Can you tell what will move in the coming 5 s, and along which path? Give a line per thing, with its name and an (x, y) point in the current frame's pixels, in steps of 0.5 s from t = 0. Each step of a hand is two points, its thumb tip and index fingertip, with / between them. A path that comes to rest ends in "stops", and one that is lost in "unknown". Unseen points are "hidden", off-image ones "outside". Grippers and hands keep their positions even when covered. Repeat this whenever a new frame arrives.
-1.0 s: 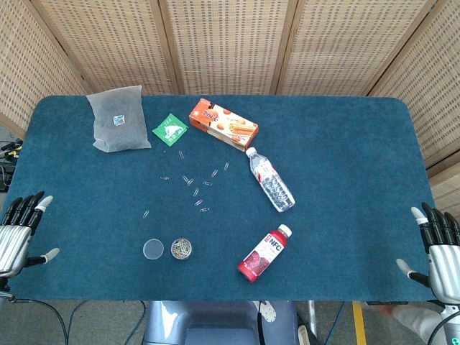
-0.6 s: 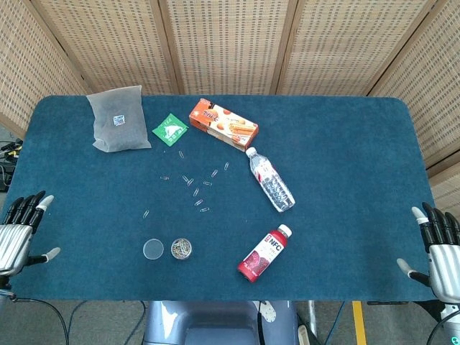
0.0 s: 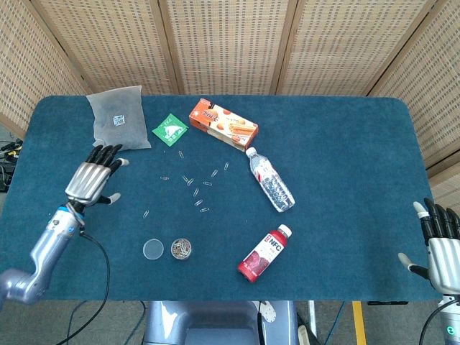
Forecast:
small metal paper clip: (165, 178) (165, 178) (165, 178) hidden hidden (161, 180) (162, 179) (175, 184) hidden hidden (182, 248)
left robot hand: (119, 195)/(128, 162) (152, 179)/(157, 163) (164, 177)/(167, 168) (166, 179)/(170, 172) (166, 179)/(169, 174) (160, 180)/(161, 177) (159, 179)/(160, 176) (173, 183)/(174, 181) (180, 230)/(183, 227) (181, 246)/(184, 244) (175, 248)/(185, 239)
right robot hand: (400, 254)/(415, 203) (408, 250)/(426, 199) (409, 248)/(427, 198) (410, 247)/(429, 198) (410, 247)/(429, 198) (409, 248)/(427, 198) stops

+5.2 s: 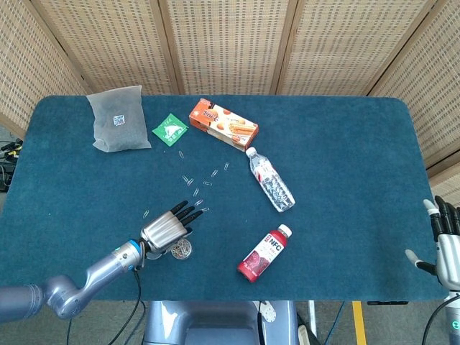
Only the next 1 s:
left robot hand: (172, 248)/(185, 236) (165, 241)/(199, 206) (111, 217)/(120, 167)

